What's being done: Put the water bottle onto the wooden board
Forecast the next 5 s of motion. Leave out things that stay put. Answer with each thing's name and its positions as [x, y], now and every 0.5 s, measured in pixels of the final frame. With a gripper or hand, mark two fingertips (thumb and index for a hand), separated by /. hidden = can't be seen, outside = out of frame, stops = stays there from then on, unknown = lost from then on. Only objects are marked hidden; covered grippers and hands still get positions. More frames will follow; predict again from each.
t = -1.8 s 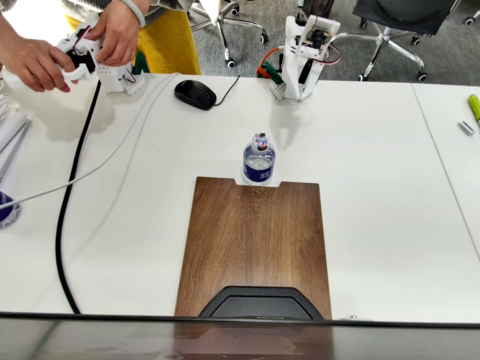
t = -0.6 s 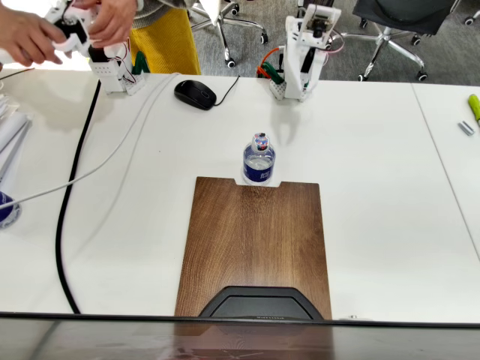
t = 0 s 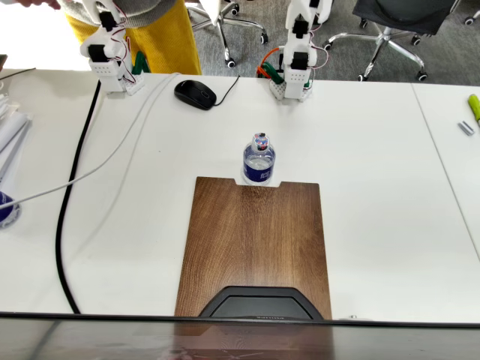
hand on the left: [49, 0]/[59, 9] outside outside [73, 1]/[72, 8] [74, 2]/[66, 11] [59, 6]/[53, 27] [56, 30]/[56, 52] [59, 58]/[65, 74] [60, 75]/[70, 88] [58, 75]/[70, 91] [56, 76]/[70, 93]
hand on the right: outside outside outside outside outside [78, 1]/[83, 7] [77, 14]/[82, 26] [76, 30]/[82, 49] [74, 40]/[80, 63] [69, 40]/[74, 64] [64, 41]/[69, 65]
gripper: [310, 19]/[316, 20] outside outside [298, 9]/[311, 11] [300, 16]/[312, 18] [297, 34]/[310, 36] [273, 74]/[285, 78] [263, 104]/[275, 109] [269, 97]/[318, 115] [271, 95]/[324, 118] [267, 87]/[321, 112]

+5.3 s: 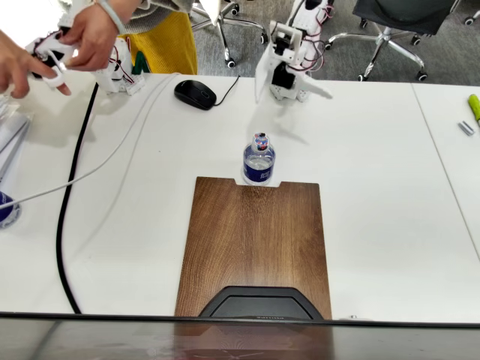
clear water bottle with blue label: [259, 161] [259, 161] [259, 161] [259, 161] [259, 161] [259, 161] [258, 161] [256, 162] [252, 161] [256, 152] [260, 149]
hand on the left: [55, 76]/[70, 94] [55, 91]/[68, 109] [55, 107]/[66, 124] [47, 115]/[58, 132] [46, 124]/[56, 141] [49, 131]/[59, 148] [46, 135]/[52, 148] [40, 134]/[42, 147] [31, 125]/[30, 138] [18, 105]/[18, 121] [12, 92]/[13, 110]
hand on the right: [61, 41]/[66, 65] [62, 56]/[66, 79] [62, 70]/[66, 92] [59, 79]/[60, 100] [59, 88]/[59, 107] [63, 93]/[63, 112] [64, 94]/[64, 113] [65, 94]/[66, 113] [62, 88]/[63, 108] [54, 70]/[55, 91] [45, 65]/[46, 87]
gripper: [264, 94]/[323, 115] [262, 110]/[315, 132] [252, 122]/[304, 147] [247, 128]/[299, 154] [246, 139]/[297, 165] [249, 149]/[298, 173] [247, 153]/[289, 176] [247, 158]/[276, 173] [249, 159]/[260, 165] [250, 146]/[262, 152] [253, 137]/[266, 141]

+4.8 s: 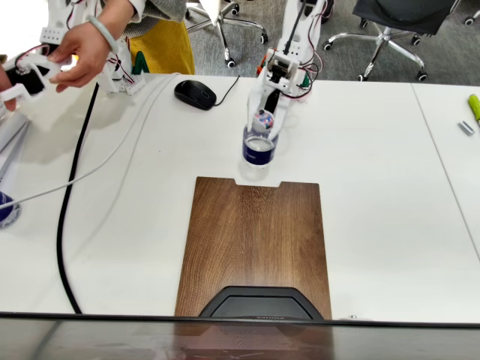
clear water bottle with blue label: [260, 141] [261, 160] [261, 181] [264, 201] [263, 203] [269, 207] stops
hand on the left: [12, 92]/[13, 110] outside outside [1, 156]/[3, 171] [7, 150]/[13, 175] [28, 145]/[45, 166] [21, 126]/[38, 148] [49, 75]/[65, 97] [59, 57]/[74, 80] [61, 40]/[60, 67] [47, 30]/[31, 52]
hand on the right: [49, 58]/[50, 80] [38, 74]/[39, 96] [35, 94]/[37, 116] [43, 116]/[43, 137] [47, 119]/[49, 139] [44, 116]/[45, 137] [39, 96]/[41, 115] [61, 49]/[62, 70] [72, 38]/[72, 59] [79, 30]/[79, 50] [78, 23]/[77, 43]
gripper: [251, 131]/[264, 136] [249, 154]/[262, 158] [248, 173]/[263, 176] [251, 192]/[265, 195] [249, 195]/[264, 197] [256, 184]/[320, 196] [248, 171]/[310, 189] [264, 121]/[327, 136] [276, 85]/[338, 98] [280, 73]/[341, 84] [288, 64]/[337, 69]

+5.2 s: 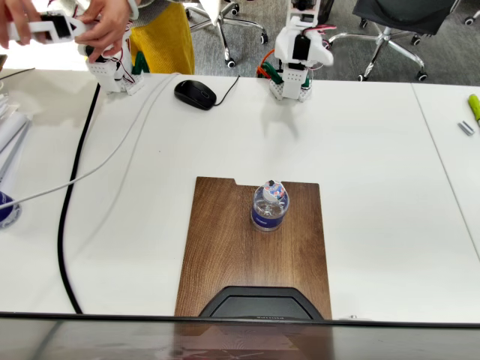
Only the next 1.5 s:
hand on the left: [41, 26]/[25, 43] [39, 25]/[24, 41] [37, 27]/[22, 43] [43, 15]/[20, 27]
gripper: [288, 60]/[328, 65] [287, 57]/[287, 57] [284, 50]/[284, 50] [294, 17]/[294, 17]

